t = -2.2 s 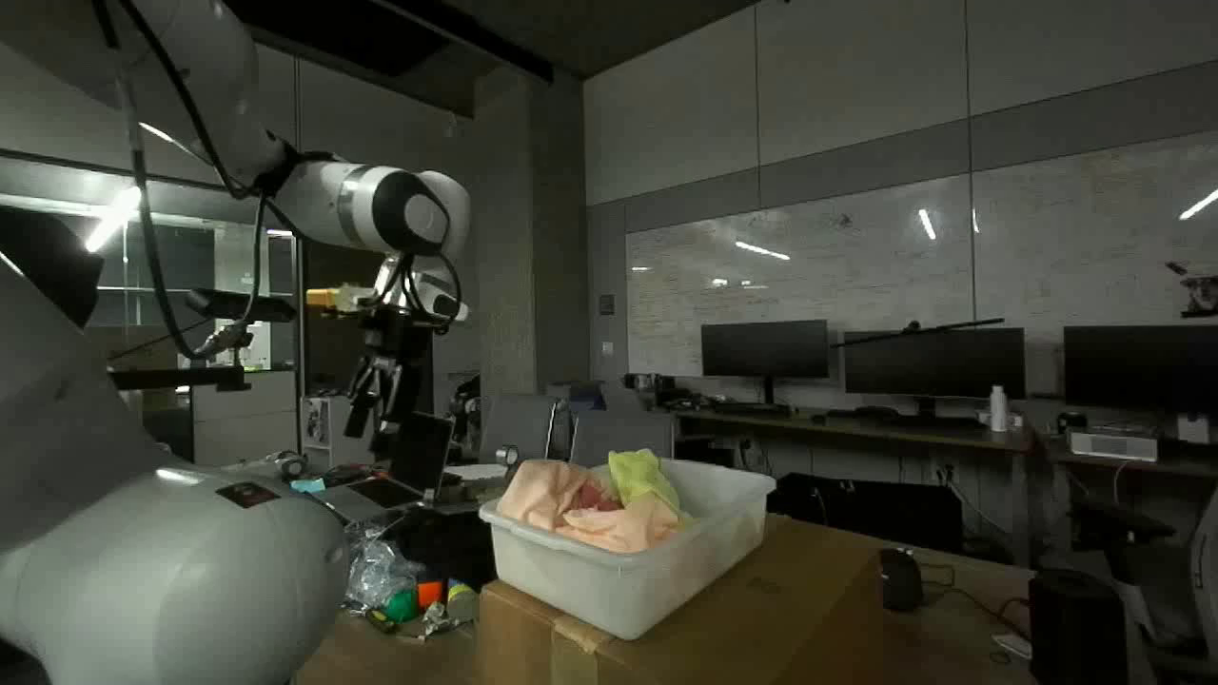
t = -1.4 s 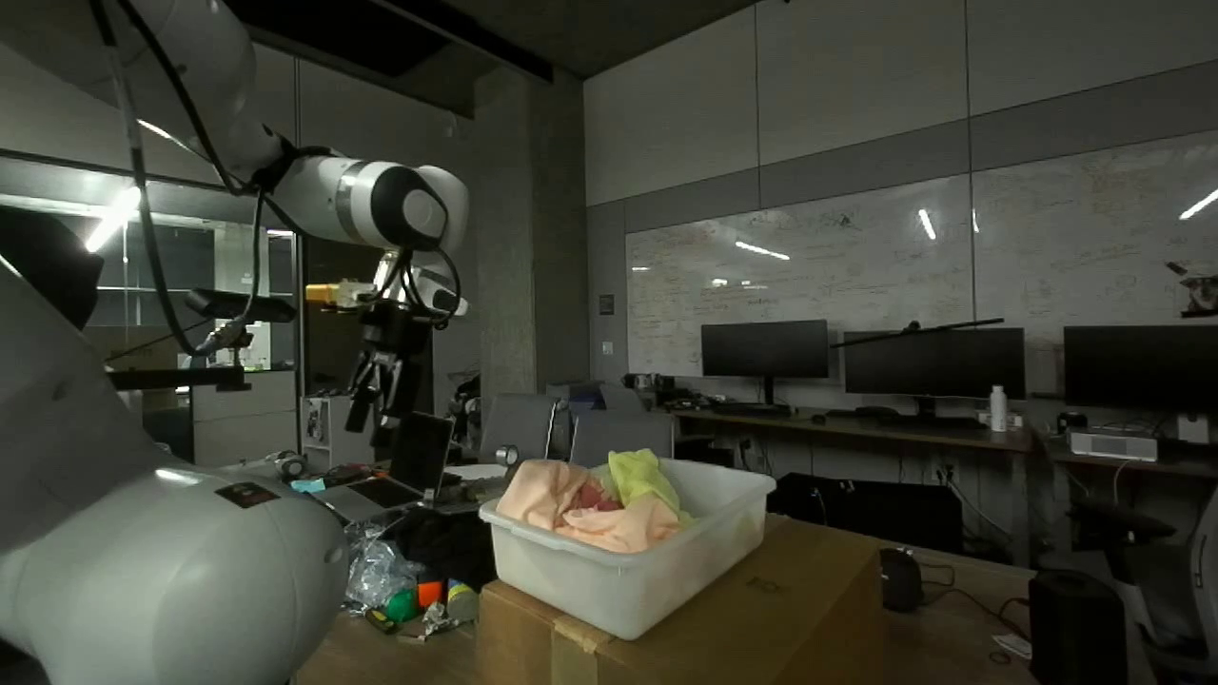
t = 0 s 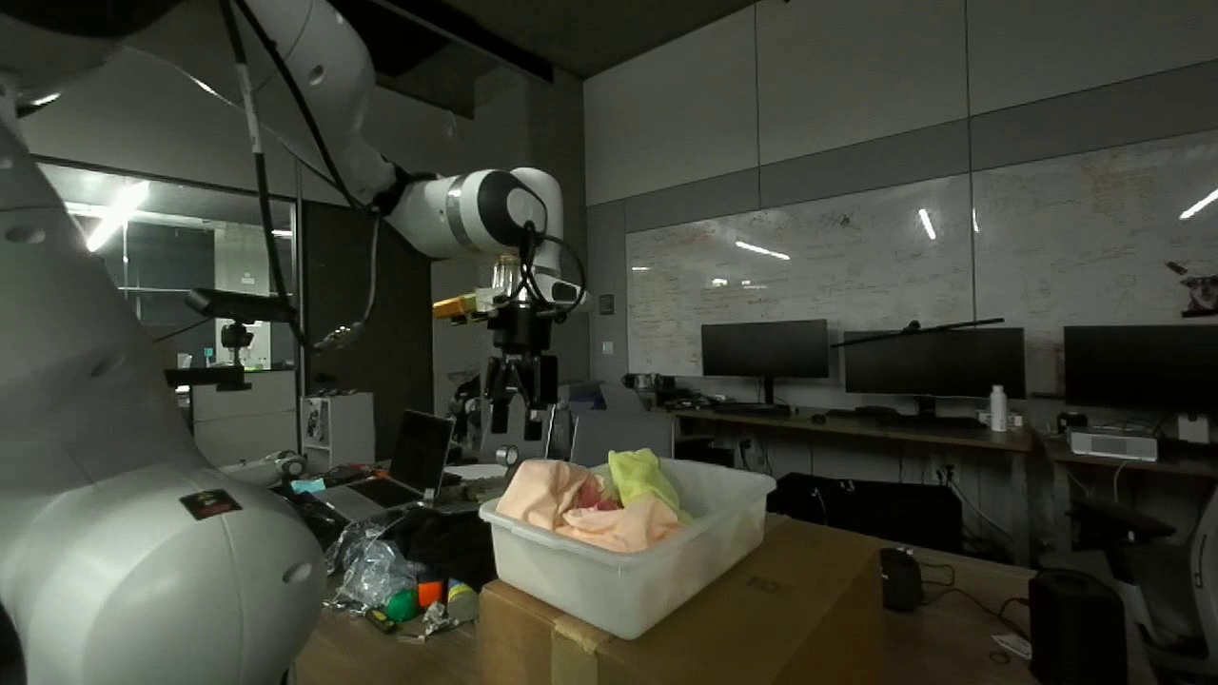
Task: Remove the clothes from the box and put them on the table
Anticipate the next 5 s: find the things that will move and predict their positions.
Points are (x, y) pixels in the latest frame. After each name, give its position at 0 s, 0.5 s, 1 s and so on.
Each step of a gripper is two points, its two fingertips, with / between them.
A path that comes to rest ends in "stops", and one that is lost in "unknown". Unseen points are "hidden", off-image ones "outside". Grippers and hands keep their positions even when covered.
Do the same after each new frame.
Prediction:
peach cloth: (582, 518) (582, 518) (589, 520) (595, 523) (600, 527) (606, 530) (608, 526) (604, 500) (553, 412) (490, 369) (422, 399)
pink cloth: (599, 512) (599, 512) (599, 512) (599, 512) (599, 515) hidden hidden hidden (579, 341) (550, 332) (486, 364)
gripper: (534, 440)/(502, 434) (571, 485)/(524, 485) (599, 504)/(543, 505) (628, 508)/(572, 506) (631, 534)/(570, 532) (628, 552)/(577, 549) (613, 547)/(597, 545) (611, 476)/(603, 475) (573, 350)/(566, 349) (521, 294)/(516, 294) (459, 338)/(453, 338)

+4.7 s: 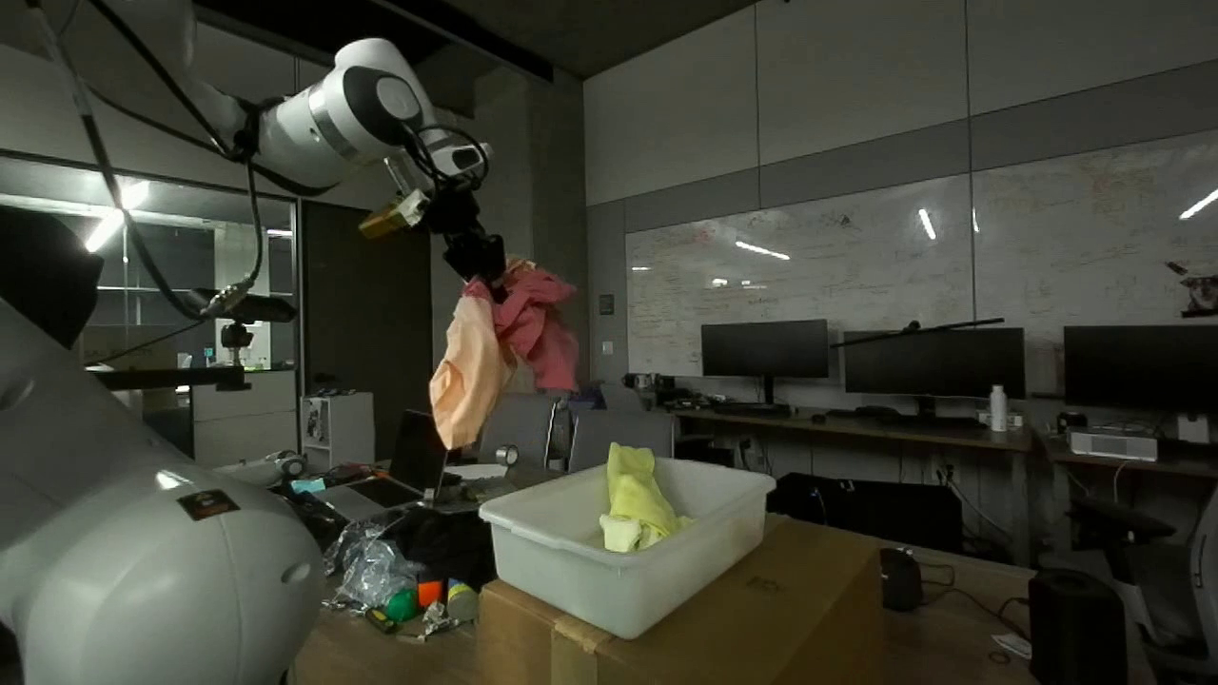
peach cloth: (470, 367) (402, 421) (388, 565) (375, 664) stops
pink cloth: (535, 327) (466, 389) (459, 548) (462, 655) stops
gripper: (505, 302)/(500, 302) (445, 351)/(439, 351) (440, 375)/(419, 375) (486, 369)/(445, 372) (572, 392)/(539, 393) (620, 439)/(585, 435) (655, 455)/(602, 459) (669, 460)/(617, 460) (674, 486)/(619, 483) (681, 508)/(622, 509) (691, 526)/(631, 530)

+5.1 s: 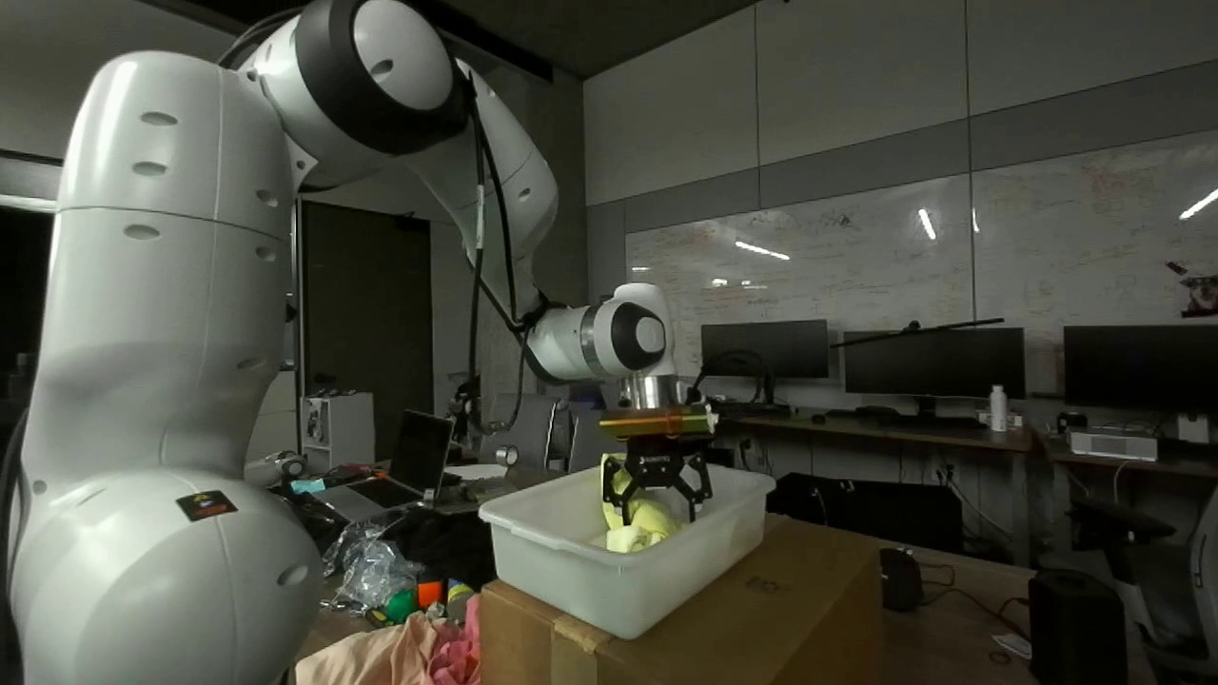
yellow cloth: (638, 518) (636, 523) (634, 523) (622, 480) (611, 436) (583, 406) (522, 404) (467, 444) (435, 545) (430, 658) (430, 658)
gripper: (692, 530)/(631, 533) (687, 542)/(635, 543) (668, 545)/(650, 545) (654, 522)/(645, 521) (629, 430)/(621, 429) (586, 352)/(580, 350) (532, 349)/(526, 348) (461, 375)/(455, 375) (465, 383)/(436, 387) (490, 385)/(452, 391) (497, 386)/(471, 396)

